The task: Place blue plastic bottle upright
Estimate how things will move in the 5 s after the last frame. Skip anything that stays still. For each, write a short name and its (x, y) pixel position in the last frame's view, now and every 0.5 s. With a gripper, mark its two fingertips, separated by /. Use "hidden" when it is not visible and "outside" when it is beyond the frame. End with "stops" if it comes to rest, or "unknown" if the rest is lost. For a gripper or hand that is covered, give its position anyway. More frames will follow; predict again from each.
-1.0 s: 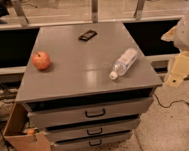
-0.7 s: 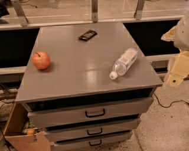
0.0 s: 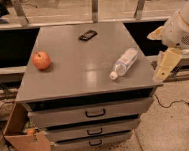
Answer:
clear plastic bottle with blue label: (125, 63) (125, 63) (125, 63) (125, 63) (125, 63) (123, 62) (121, 60) (116, 58) (108, 55) (104, 51) (104, 46)
robot gripper with yellow fingers: (147, 37)/(156, 81) (135, 37)/(148, 76) (124, 40)/(141, 75) (116, 44)/(136, 75) (110, 50)/(130, 75) (112, 58)/(126, 73) (113, 58)/(122, 69) (108, 55)/(116, 67) (102, 51)/(107, 64) (99, 45)/(103, 59) (101, 40)/(100, 54)

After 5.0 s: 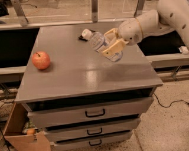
clear plastic bottle with blue label: (104, 46) (109, 43) (116, 45) (119, 43) (127, 38) (131, 39) (131, 41) (131, 44) (130, 48) stops
robot gripper with yellow fingers: (101, 40)/(100, 54) (107, 38)/(105, 51) (114, 41)/(112, 53) (117, 39)/(114, 50) (124, 35)/(121, 45) (128, 36)/(124, 45) (128, 38)/(125, 47) (128, 40)/(125, 49) (127, 43)/(125, 53) (129, 43)/(129, 59) (136, 41)/(141, 64)

